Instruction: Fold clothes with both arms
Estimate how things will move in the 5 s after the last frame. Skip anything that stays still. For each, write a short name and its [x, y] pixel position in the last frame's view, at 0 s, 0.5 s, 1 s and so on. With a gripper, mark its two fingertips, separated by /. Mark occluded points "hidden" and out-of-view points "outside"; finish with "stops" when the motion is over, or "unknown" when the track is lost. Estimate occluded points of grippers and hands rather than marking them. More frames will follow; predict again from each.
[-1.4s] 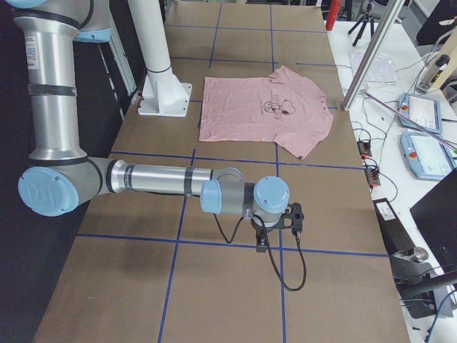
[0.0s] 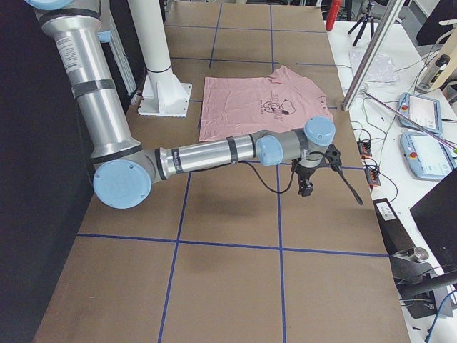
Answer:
robot's right gripper: [294, 171]/[300, 193] [305, 152]/[309, 170] [307, 145]/[312, 161] [303, 145]/[307, 160] [300, 148]/[304, 163] [299, 151]/[303, 163] [301, 156]/[302, 158] [304, 144]/[304, 144] [300, 122]/[300, 123] [304, 112]/[304, 112] [303, 109]/[305, 113]

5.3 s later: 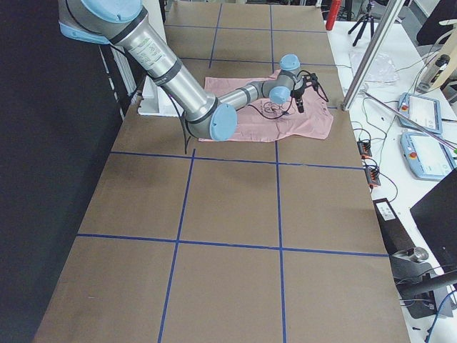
robot's left gripper: outside/[282, 3] [290, 16]/[289, 21] [289, 40]/[289, 47] [285, 59]/[286, 66] [284, 62]/[285, 70] [282, 65]/[283, 72] [283, 67]/[283, 71] [283, 69]/[284, 69] [285, 70]/[285, 70] [293, 81]/[293, 81] [293, 87]/[294, 89]
robot's right gripper: [300, 103]/[302, 112] [285, 92]/[285, 105] [277, 105]/[278, 118] [276, 118]/[279, 132] [276, 119]/[279, 133] [276, 119]/[279, 133] [276, 119]/[279, 133] [276, 118]/[279, 132] [276, 119]/[279, 133] [276, 121]/[279, 135] [276, 122]/[279, 137]

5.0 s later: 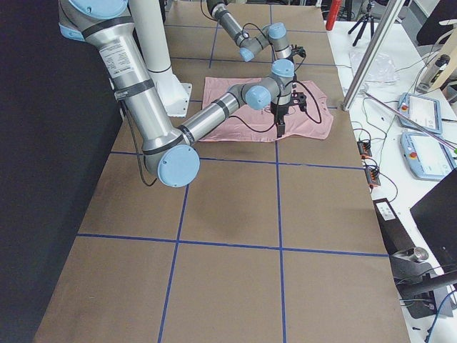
robot's left gripper: [293, 87]/[294, 89] [288, 83]/[293, 88] [271, 73]/[275, 79] [255, 62]/[257, 70] [250, 56]/[251, 64] [248, 57]/[249, 65] stops
robot's right gripper: [276, 122]/[279, 137] [276, 121]/[278, 136] [261, 120]/[260, 136] [240, 118]/[236, 133] [220, 119]/[216, 133] [212, 125]/[209, 138] [209, 130]/[206, 143] [207, 132]/[204, 145] [206, 136]/[204, 144] [205, 138]/[203, 143] [204, 137]/[204, 137]

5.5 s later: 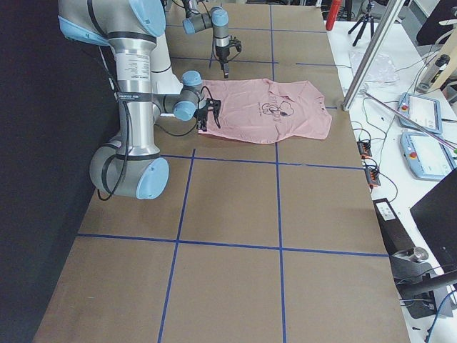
pink printed T-shirt: [264, 111] [264, 111] [264, 110] [264, 110] [264, 110] [264, 110] [264, 110] [264, 110] [261, 109] [256, 106] [251, 104]
robot's left gripper: [227, 70]/[230, 77] [206, 76]/[209, 85] [203, 77]/[206, 86] [203, 76]/[206, 85] [203, 77]/[206, 86] [203, 77]/[206, 86] [204, 78]/[206, 86] [205, 83]/[205, 83] [205, 82]/[205, 82] [205, 74]/[205, 74] [192, 61]/[192, 61]
robot's right gripper: [205, 131]/[205, 131] [206, 129]/[205, 129] [206, 127]/[206, 127] [206, 126]/[206, 126] [206, 126]/[206, 126] [206, 126]/[206, 126] [206, 125]/[206, 126] [206, 125]/[206, 125] [206, 124]/[206, 124] [204, 117]/[204, 117] [197, 111]/[197, 111]

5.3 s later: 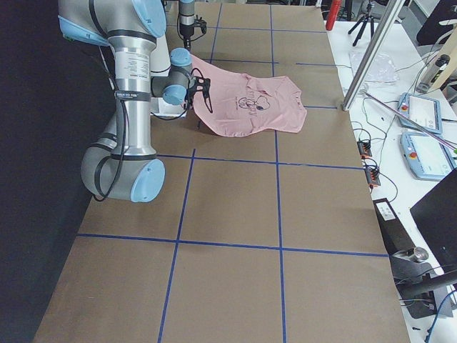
pink printed T-shirt: [248, 102] [252, 104] [259, 104] [266, 104] [271, 104] [274, 104] stops
robot's left gripper: [188, 57]/[188, 57] [199, 56]/[199, 56] [223, 52]/[223, 52] [244, 51]/[245, 51] [269, 57]/[269, 57] [278, 65]/[278, 65] [282, 67]/[282, 67] [286, 65]/[287, 65] [287, 65]/[287, 66] [287, 66]/[287, 67] [285, 63]/[288, 68]
robot's right gripper: [192, 108]/[192, 108] [201, 107]/[201, 107] [231, 103]/[232, 103] [265, 107]/[265, 107] [292, 114]/[292, 115] [304, 116]/[305, 116] [306, 115]/[307, 115] [306, 114]/[307, 115] [306, 115]/[306, 115] [302, 116]/[302, 117] [299, 110]/[301, 120]

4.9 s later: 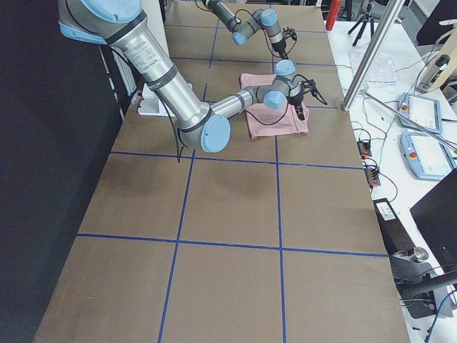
pink printed T-shirt: [275, 105] [275, 105] [275, 105] [275, 105] [275, 105] [275, 105] [270, 108] [254, 116] [238, 124] [228, 129] [228, 129]
robot's left gripper: [285, 64]/[288, 68] [284, 59]/[288, 66] [281, 59]/[285, 66] [278, 62]/[283, 68] [277, 63]/[282, 69] [277, 63]/[282, 69] [277, 63]/[281, 70] [276, 64]/[280, 70] [272, 67]/[276, 73] [266, 68]/[270, 74] [236, 75]/[240, 82]
robot's right gripper: [301, 112]/[302, 120] [285, 112]/[287, 126] [263, 121]/[261, 134] [255, 128]/[253, 141] [255, 128]/[253, 140] [254, 134]/[253, 137] [253, 134]/[253, 134] [231, 142]/[230, 142] [188, 143]/[187, 143] [180, 128]/[179, 135] [205, 113]/[201, 128]

